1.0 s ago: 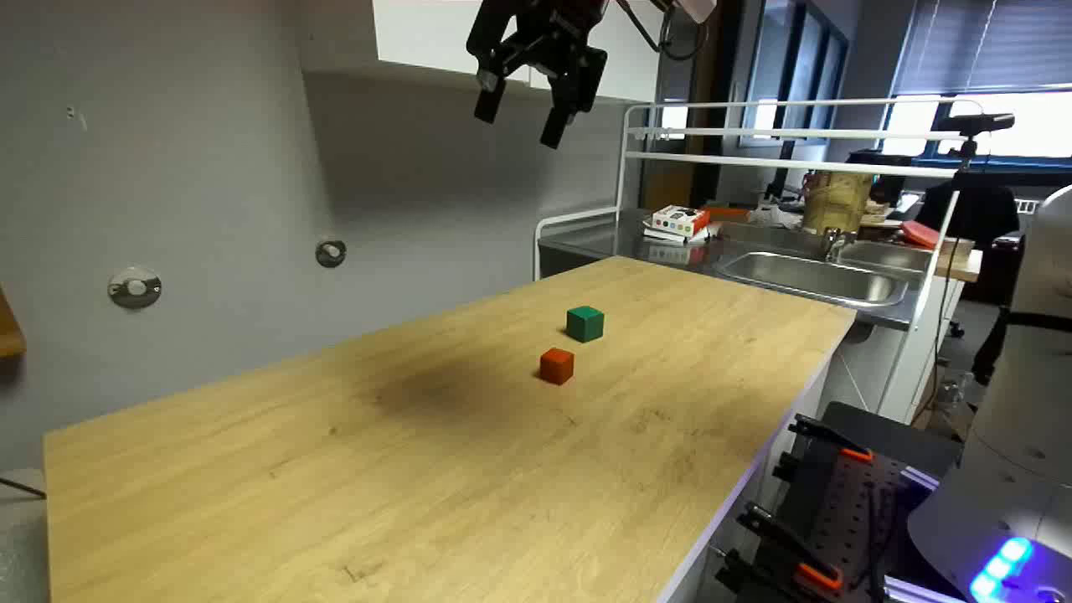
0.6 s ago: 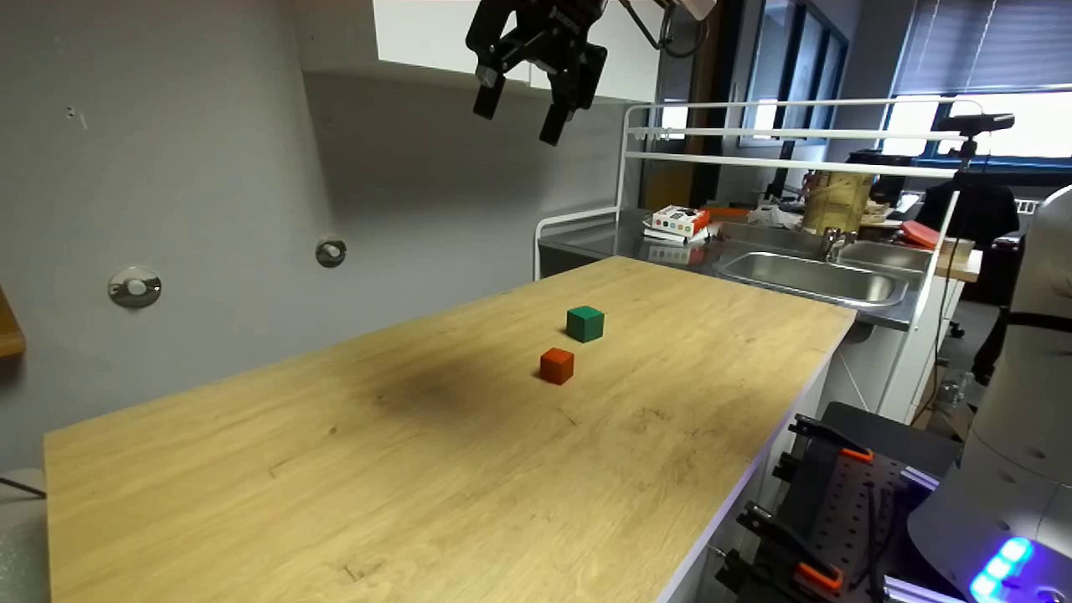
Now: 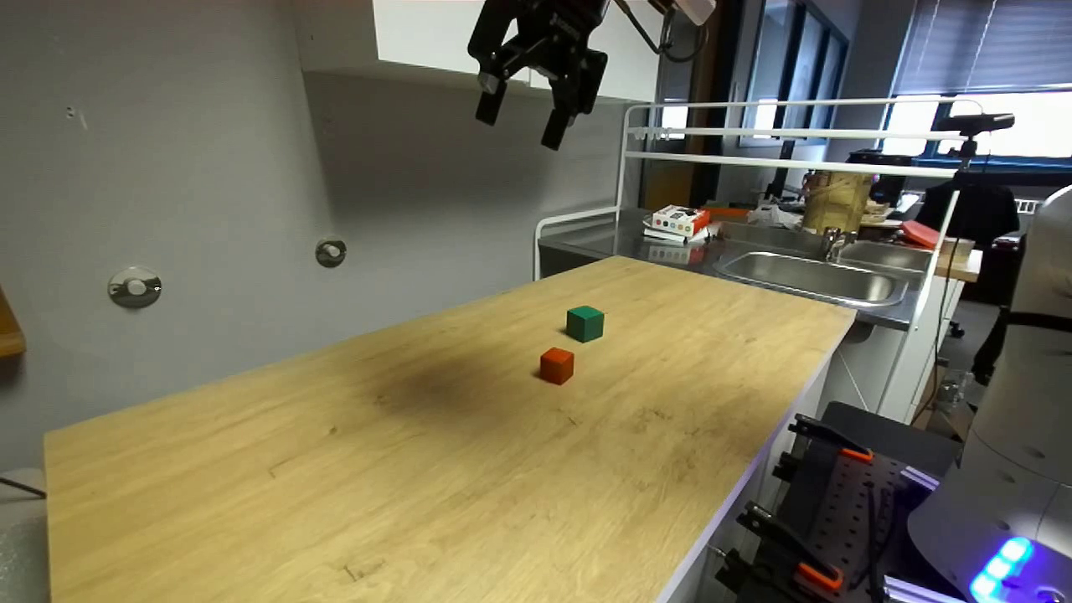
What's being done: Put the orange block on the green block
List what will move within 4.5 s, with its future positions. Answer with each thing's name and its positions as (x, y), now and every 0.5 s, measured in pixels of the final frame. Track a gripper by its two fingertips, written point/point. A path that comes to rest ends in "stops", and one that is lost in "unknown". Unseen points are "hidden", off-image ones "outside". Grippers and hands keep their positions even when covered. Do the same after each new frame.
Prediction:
orange block: (556, 365) (556, 365) (556, 365) (556, 365) (556, 365) (556, 365) (549, 363) (539, 350) (553, 326) (567, 303)
gripper: (546, 145)/(489, 124) (560, 183)/(506, 168) (574, 256)/(522, 246) (581, 322)/(527, 318) (587, 347)/(533, 345) (588, 355)/(536, 356) (570, 362)/(537, 362) (558, 345)/(525, 345) (560, 305)/(530, 301) (579, 294)/(550, 289)

